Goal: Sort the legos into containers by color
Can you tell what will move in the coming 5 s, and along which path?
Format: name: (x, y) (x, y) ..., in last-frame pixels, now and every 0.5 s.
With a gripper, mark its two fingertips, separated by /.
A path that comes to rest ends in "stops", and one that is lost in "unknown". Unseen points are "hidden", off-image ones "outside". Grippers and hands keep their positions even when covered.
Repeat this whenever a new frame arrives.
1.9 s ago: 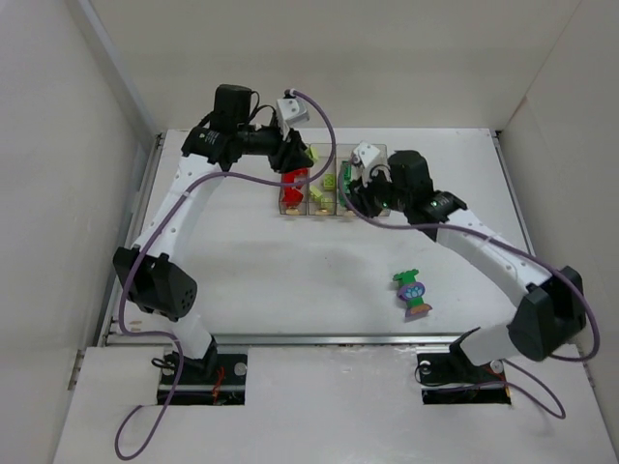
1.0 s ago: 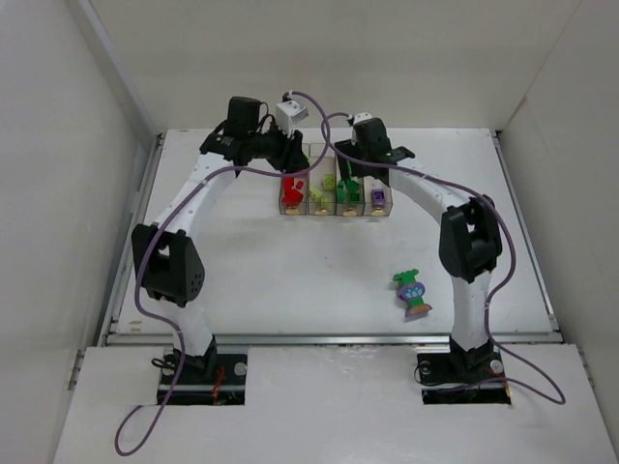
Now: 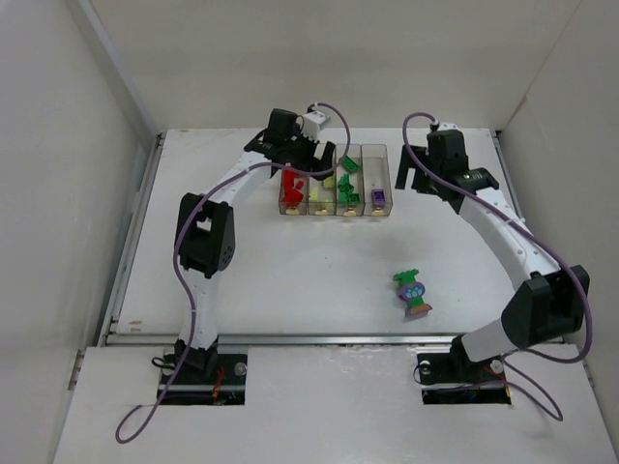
long green lego plate: (406, 276) (406, 276) (406, 276) hidden hidden (346, 196) (334, 183) (339, 166) (339, 164) (344, 159) (338, 140)
green square brick: (408, 280) (408, 280) (408, 280) hidden hidden (352, 199) (340, 186) (344, 170) (345, 169) (348, 165) (354, 175)
green brick with brown base: (418, 307) (418, 307) (418, 307) (415, 305) (402, 285) (365, 230) (352, 216) (354, 200) hidden hidden (367, 208)
robot's left gripper: (310, 158)/(334, 173) (259, 123)/(294, 137) (251, 145)/(288, 151) (254, 144)/(290, 150) (282, 162)/(304, 171) (312, 173)/(323, 195) (258, 113)/(273, 141) (281, 138)/(292, 171) (338, 168)/(340, 188) (337, 164)/(339, 172) (334, 155)/(336, 161)
robot's right gripper: (400, 180)/(434, 184) (407, 251)/(440, 261) (392, 292)/(426, 297) (395, 296)/(423, 300) (384, 277)/(408, 278) (342, 224)/(362, 218) (328, 207)/(348, 201) (332, 189)/(351, 186) (331, 191)/(349, 186) (334, 190)/(351, 186) (340, 191)/(357, 188)

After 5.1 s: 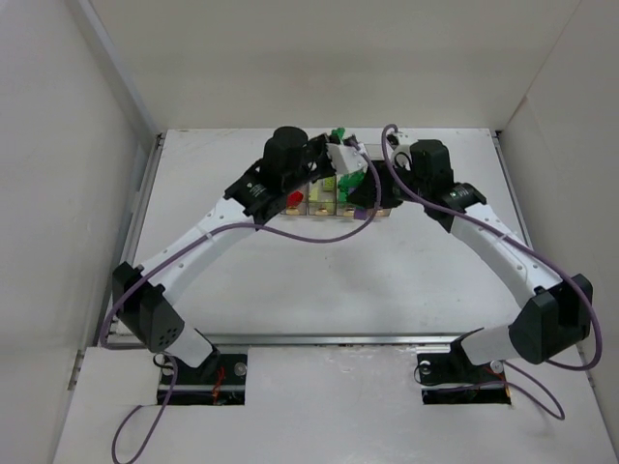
long green lego plate: (337, 135) hidden (327, 182) (321, 191) (321, 191) (321, 191) hidden hidden hidden hidden (316, 191)
green square brick: (356, 178) (375, 179) (380, 177) (379, 180) (377, 185) (378, 188) (386, 184) (393, 178) stops
green brick with brown base: (367, 208) (385, 207) (391, 205) (392, 207) (390, 210) (392, 212) (400, 208) (406, 202) stops
robot's left gripper: (332, 143)/(334, 149) (345, 151)/(348, 156) (342, 164)/(347, 171) (326, 153)/(333, 162) (316, 161)/(317, 181) (328, 178)/(324, 194) (327, 189)/(323, 197) (324, 194)/(318, 203) (322, 190)/(318, 200) (321, 194)/(321, 195) (314, 172)/(314, 173)
robot's right gripper: (348, 197)/(365, 196) (373, 192)/(392, 194) (374, 192)/(394, 194) (374, 194)/(394, 196) (369, 202)/(388, 204) (375, 201)/(395, 202) (388, 200)/(407, 202) (389, 193)/(409, 194) stops

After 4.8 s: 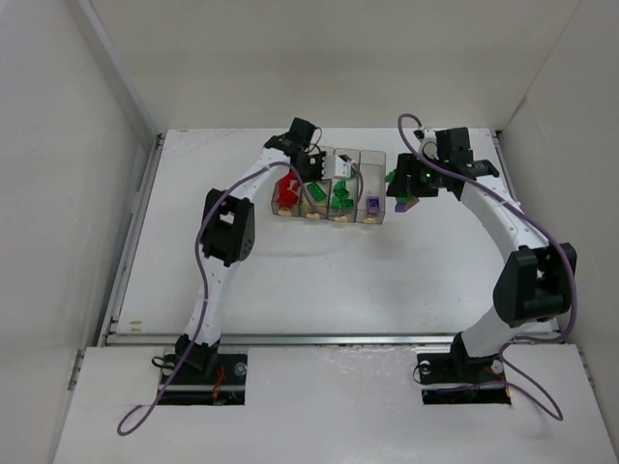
green rectangular brick: hidden (346, 169) (345, 170) (347, 172) (348, 173) (348, 173) (348, 173) (349, 175) (350, 184) stops
long green lego plate: (316, 191) (316, 191) hidden hidden (329, 206) hidden hidden (342, 172) stops
robot's left gripper: (318, 180)/(318, 181) (322, 174)/(319, 187) (320, 194)/(315, 202) (322, 190)/(314, 200) (318, 195)/(317, 196) (320, 185)/(319, 186) (324, 163)/(324, 164) (345, 165)/(346, 166) (332, 158)/(349, 170) (275, 146)/(286, 150) (266, 162)/(272, 164)

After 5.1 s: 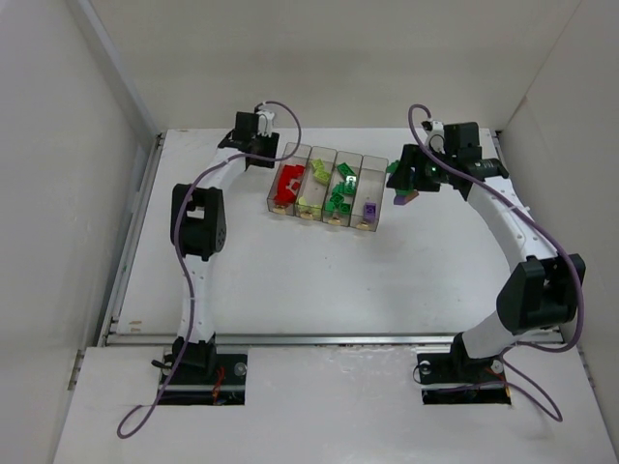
clear four-compartment container: (328, 187) (328, 187) (328, 187) (329, 187) (330, 187) (331, 188) (331, 188) (325, 188) (314, 188) stops
lime green brick: (317, 167) (317, 167) (317, 167) (318, 167) (321, 167) (322, 167) (322, 167) (317, 168) (302, 170) stops
green rectangular brick: (350, 184) (350, 184) (350, 184) (351, 184) (352, 184) (352, 185) (352, 185) (347, 184) (335, 184) stops
long green lego plate: (345, 171) (345, 171) (345, 171) (346, 171) (349, 171) (349, 171) (349, 171) (344, 171) (329, 171) stops
green square brick: (393, 167) (386, 169) (376, 168) (367, 170) (367, 170) (366, 171) (363, 173) (360, 174) (357, 178) (351, 180) (349, 184)
green brick with brown base: (405, 194) (399, 195) (390, 195) (381, 197) (381, 197) (380, 198) (376, 200) (374, 201) (371, 203) (365, 207) (364, 210)
robot's left gripper: (258, 158)/(273, 162) (269, 156)/(284, 160) (276, 168)/(277, 168) (258, 173)/(278, 174) (258, 149)/(288, 157) (267, 132)/(294, 146) (275, 167)/(292, 174) (281, 171)/(283, 171) (261, 179)/(262, 179) (250, 181)/(269, 182) (268, 128)/(285, 147)
robot's right gripper: (388, 183)/(407, 185) (382, 185)/(401, 186) (373, 184)/(392, 186) (361, 186)/(380, 187) (361, 186)/(381, 186) (360, 185)/(379, 186) (356, 188)/(375, 188) (355, 190)/(375, 190) (354, 194)/(373, 192) (346, 200)/(362, 192) (346, 204)/(360, 192)

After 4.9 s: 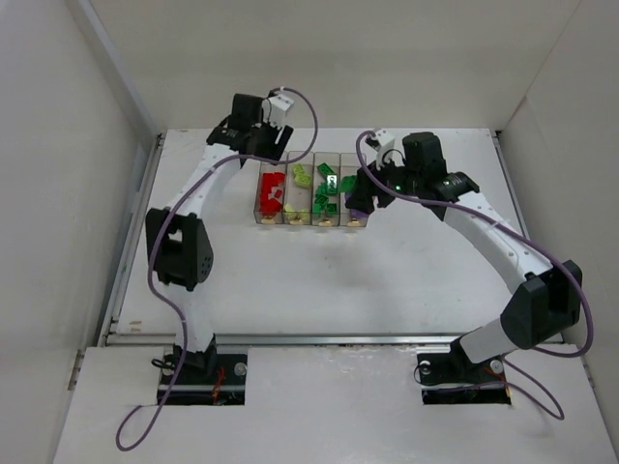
green square brick: (349, 184) (351, 185) (353, 179) (354, 176) (355, 166) (350, 131) (341, 167) (337, 176) hidden (321, 185) (321, 185)
purple oval flower brick: (356, 195) (357, 196) (360, 191) (361, 188) (365, 185) (374, 190) (381, 179) (384, 175) (386, 166) (393, 143) (386, 141)
green brick with brown base: (364, 210) hidden hidden hidden hidden (385, 205) (390, 196) (391, 194) (394, 186) (396, 166) (383, 166)
robot's left gripper: (259, 142)/(279, 154) (316, 146)/(313, 183) (337, 153)/(335, 194) (354, 156)/(352, 186) (353, 163)/(353, 177) (344, 126)/(348, 137) (332, 175)/(338, 180) (330, 177)/(337, 181) (318, 174)/(339, 188) (338, 136)/(353, 175) (356, 157)/(374, 183)
robot's right gripper: (346, 203)/(360, 192) (345, 205)/(358, 189) (347, 197)/(360, 179) (350, 192)/(363, 174) (352, 190)/(366, 173) (364, 201)/(378, 193) (371, 181)/(390, 180) (373, 179)/(391, 179) (376, 173)/(394, 172) (381, 141)/(398, 150) (378, 135)/(393, 150)

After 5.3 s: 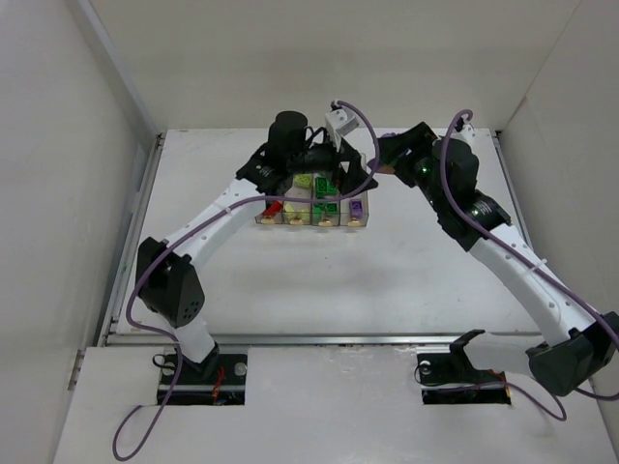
purple oval flower brick: (389, 143) hidden hidden hidden (404, 140) (407, 138) hidden (353, 182) stops
green brick with brown base: (384, 168) (383, 170) (383, 172) (380, 174) (375, 178) (353, 175) (320, 166) (315, 165) (320, 173) (325, 179) (329, 183)
robot's left gripper: (362, 157)/(379, 183) (371, 157)/(385, 178) (377, 168)/(384, 177) (377, 170)/(383, 178) (370, 184)/(376, 191) (344, 178)/(351, 183) (310, 169)/(317, 174) (306, 170)/(314, 175) (312, 176)/(318, 183) (319, 181)/(324, 189) (321, 182)/(325, 191)
robot's right gripper: (378, 139)/(393, 154) (376, 140)/(391, 155) (374, 143)/(389, 159) (377, 144)/(391, 160) (396, 137)/(413, 151) (382, 132)/(401, 140) (352, 166)/(369, 171) (345, 171)/(370, 175) (343, 155)/(362, 146) (318, 175)/(328, 170) (320, 171)/(327, 169)

